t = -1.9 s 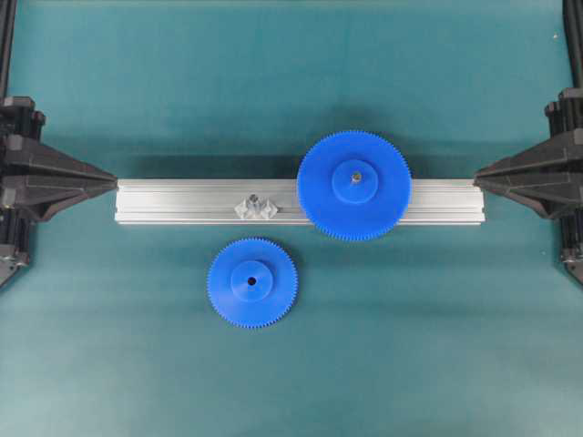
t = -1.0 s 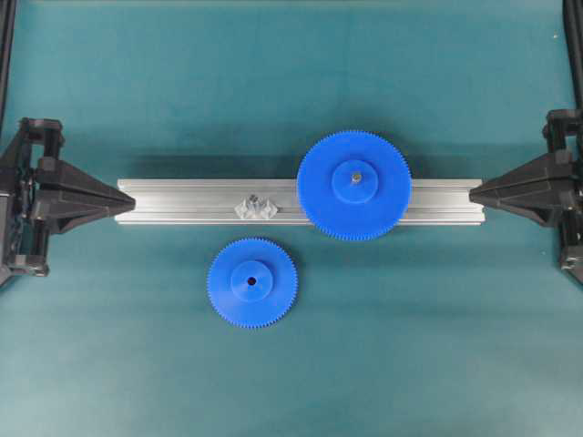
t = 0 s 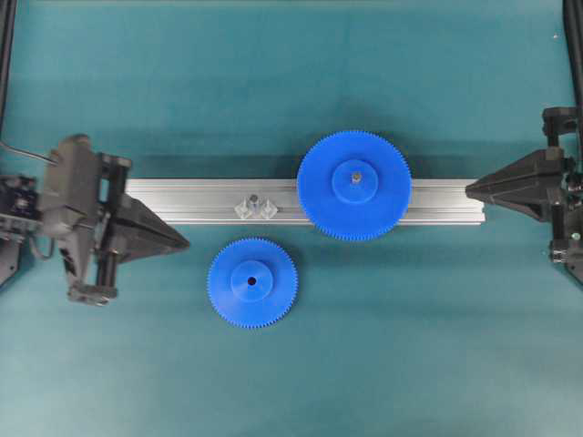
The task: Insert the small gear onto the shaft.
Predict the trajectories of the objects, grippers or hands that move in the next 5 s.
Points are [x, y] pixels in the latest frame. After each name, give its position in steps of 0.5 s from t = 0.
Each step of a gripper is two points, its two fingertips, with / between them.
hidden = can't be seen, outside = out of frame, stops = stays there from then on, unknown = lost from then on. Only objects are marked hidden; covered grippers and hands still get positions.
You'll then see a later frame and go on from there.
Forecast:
robot's left gripper: [183, 244]/[182, 248] [214, 253]/[213, 257] [234, 260]/[234, 264] [243, 267]/[243, 271] [246, 270]/[246, 273] [255, 273]/[255, 276] [256, 277]/[255, 281] [253, 276]/[253, 280] [264, 276]/[263, 284] [260, 250]/[254, 309] [259, 251]/[253, 310]

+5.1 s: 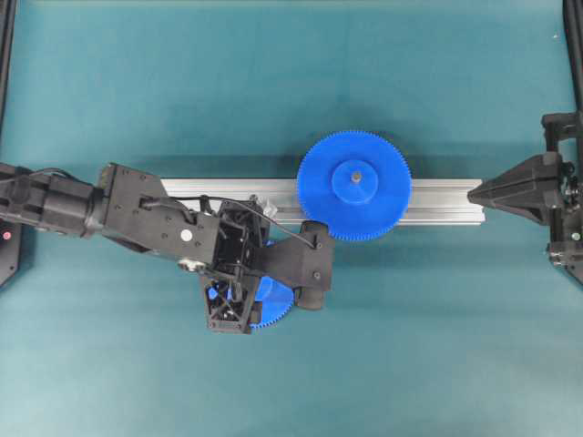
small blue gear: [252, 282] [252, 282] [252, 282] [252, 282] [252, 282] [252, 282] [253, 282] [255, 281] [256, 267] [256, 238] [256, 208]
robot's left gripper: [259, 251]/[253, 310] [259, 253]/[253, 311] [256, 254]/[252, 311] [258, 255]/[254, 312] [257, 255]/[254, 312] [253, 261]/[252, 305] [255, 261]/[253, 305] [265, 258]/[262, 304] [265, 240]/[261, 289] [261, 203]/[258, 255] [261, 172]/[258, 223]

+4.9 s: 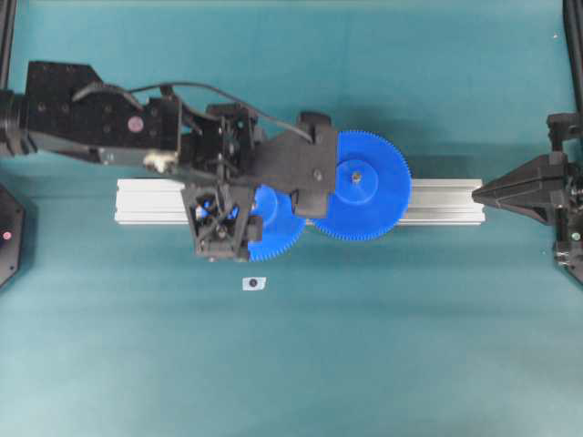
small blue gear: [256, 211] [256, 194] [255, 198] [254, 203] [254, 201] [255, 198] [255, 199] [254, 200] [254, 202] stops
robot's left gripper: [261, 176]/[258, 228] [260, 159]/[259, 210] [255, 166]/[253, 215] [258, 178]/[256, 225] [257, 175]/[256, 221] [254, 167]/[252, 213] [254, 167]/[250, 212] [250, 167]/[246, 213] [247, 156]/[245, 209] [252, 156]/[249, 213] [259, 165]/[256, 223]

